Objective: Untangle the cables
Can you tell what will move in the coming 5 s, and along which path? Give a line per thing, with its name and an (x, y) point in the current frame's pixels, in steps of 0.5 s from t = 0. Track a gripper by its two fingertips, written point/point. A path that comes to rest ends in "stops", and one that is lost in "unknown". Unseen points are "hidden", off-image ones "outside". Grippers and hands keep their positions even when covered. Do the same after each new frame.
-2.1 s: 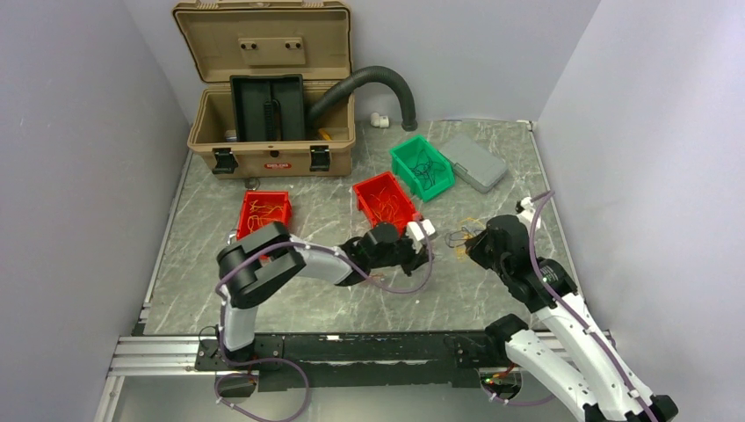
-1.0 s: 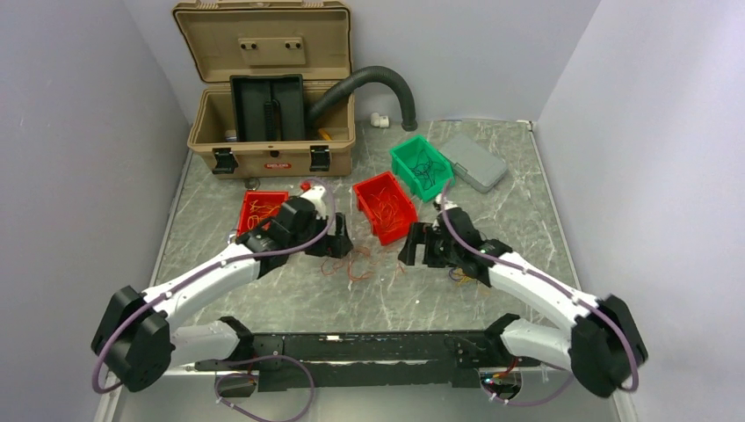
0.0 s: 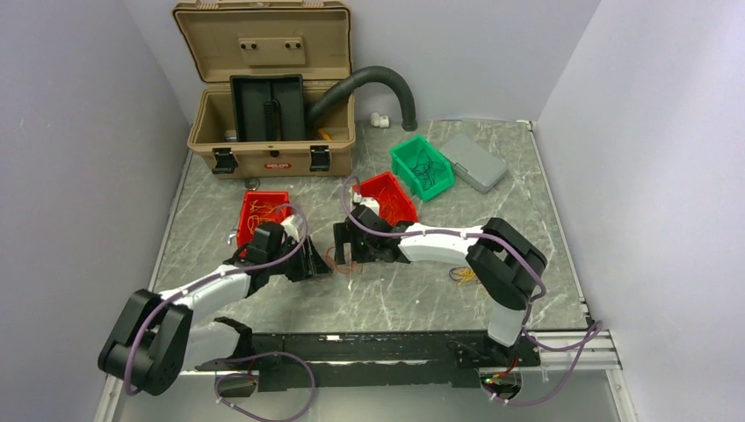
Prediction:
orange cable: (347, 262) (341, 260) (335, 255) (356, 230) (389, 208) stops
yellow cable: (469, 276) (469, 276) (469, 276) (469, 276) (469, 276) (469, 276) (469, 276) (469, 276) (469, 276) (457, 277) (418, 279)
black cable: (466, 267) (466, 267) (466, 267) (466, 267) (466, 267) (466, 267) (466, 267) (466, 267) (466, 267) (453, 268) (414, 271)
robot's left gripper: (321, 273)/(331, 270) (329, 270)/(329, 270) (331, 265)/(331, 265) (353, 232)/(353, 232) (391, 201)/(391, 201) (383, 206)/(388, 206) (357, 193)/(369, 194) (341, 217)/(361, 220) (343, 232)/(366, 244) (335, 234)/(359, 247) (336, 235)/(359, 248)
robot's right gripper: (336, 258)/(367, 255) (332, 255)/(359, 252) (342, 255)/(343, 255) (359, 231)/(359, 231) (409, 194)/(409, 194) (398, 200)/(398, 200) (392, 213)/(393, 213) (391, 196)/(420, 196) (448, 241)/(480, 254) (458, 273)/(478, 285) (414, 275)/(415, 276)

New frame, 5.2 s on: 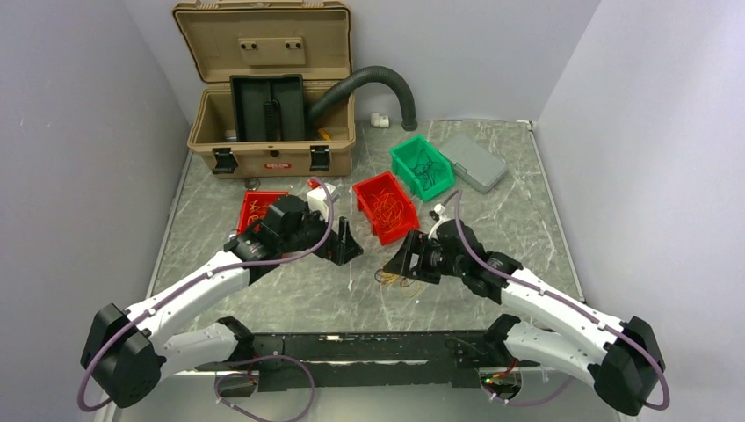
yellow cable: (399, 280) (398, 277) (400, 276) (399, 274) (370, 253) (321, 235) (295, 237) (296, 231) stops
black cable: (395, 273) (398, 268) (409, 264) (417, 263) (424, 252) (426, 244) (421, 246) (410, 246) (384, 256) (368, 265) (367, 265)
robot's left gripper: (339, 237)/(362, 250) (362, 252)/(384, 267) (377, 260)/(398, 275) (391, 274)/(394, 276) (347, 242)/(347, 242) (273, 230)/(273, 230) (228, 234)/(228, 234) (272, 223)/(272, 223) (291, 224)/(291, 224) (289, 223)/(289, 223) (283, 222)/(283, 222)
robot's right gripper: (385, 268)/(406, 273) (417, 253)/(444, 260) (422, 256)/(448, 260) (432, 256)/(432, 257) (466, 236)/(467, 236) (521, 245)/(521, 245) (532, 240)/(532, 241) (485, 220)/(485, 221) (393, 254)/(418, 246) (338, 254)/(357, 249) (339, 249)/(344, 249)

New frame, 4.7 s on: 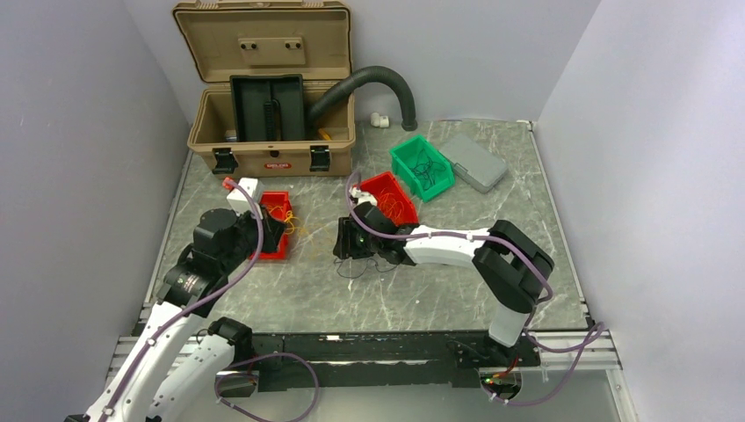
yellow cable: (296, 231) (296, 231) (288, 232) (288, 232) (291, 231) (291, 231) (314, 228) (319, 230) (299, 231) (278, 232) (279, 233)
black cable: (368, 265) (366, 265) (369, 262) (370, 263) (365, 265) (364, 264) (411, 247) (435, 241) (444, 235) (452, 229) (459, 232)
robot's left gripper: (286, 223)/(286, 223) (281, 222)/(281, 222) (268, 223)/(268, 223) (272, 224)/(272, 224) (276, 224)/(276, 224) (276, 224)/(276, 224) (266, 222)/(266, 222) (248, 227)/(248, 227) (250, 222)/(250, 222) (263, 222)/(263, 222) (265, 222)/(265, 222)
robot's right gripper: (334, 251)/(347, 250) (350, 254)/(350, 254) (412, 243)/(412, 243) (411, 248)/(427, 251) (341, 254)/(359, 250) (340, 261)/(340, 261) (414, 250)/(414, 250) (451, 252)/(452, 252) (460, 251)/(460, 251) (461, 224)/(463, 225) (442, 212)/(472, 225)

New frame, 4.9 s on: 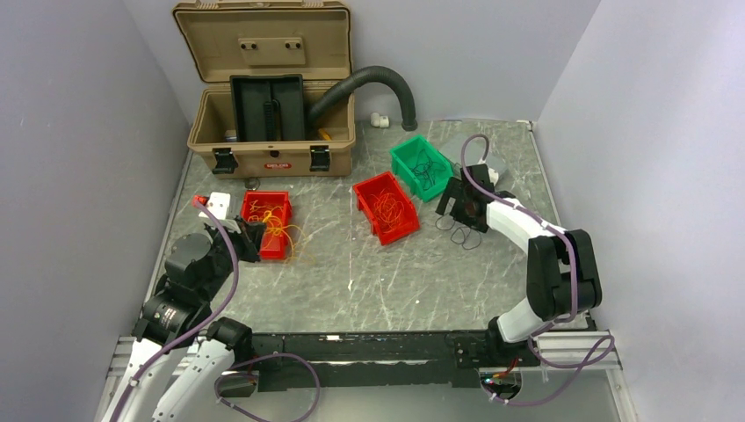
black cable: (459, 232) (458, 231) (455, 232) (457, 223) (460, 213) (464, 202) (467, 192) (450, 177) (429, 173) (424, 172) (423, 171)
robot's right gripper: (441, 212)/(471, 225) (451, 205)/(475, 225) (451, 210)/(463, 240) (461, 197)/(465, 225) (455, 209)/(456, 212) (457, 211)/(458, 211) (472, 189)/(472, 189) (461, 161)/(461, 161) (430, 150)/(431, 150) (411, 165)/(415, 167) (411, 133)/(431, 140)

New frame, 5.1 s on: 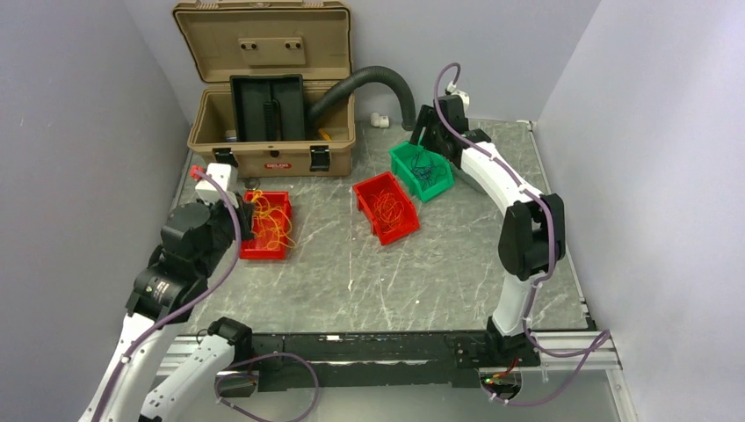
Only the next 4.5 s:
yellow cable: (270, 220) (254, 203) (264, 221) (265, 234) (270, 233) (272, 229) stops
robot's left gripper: (253, 202)/(253, 202) (229, 176)/(229, 176) (243, 191)/(243, 191) (274, 227)/(274, 227) (262, 222)/(285, 216) (248, 226)/(281, 219) (234, 233)/(268, 228) (221, 219)/(255, 218) (228, 201)/(261, 203) (230, 203)/(263, 205)
robot's right gripper: (413, 138)/(436, 146) (423, 143)/(448, 151) (427, 147)/(452, 154) (430, 158)/(454, 165) (439, 188)/(465, 193) (448, 206)/(481, 206) (473, 208)/(506, 214) stops

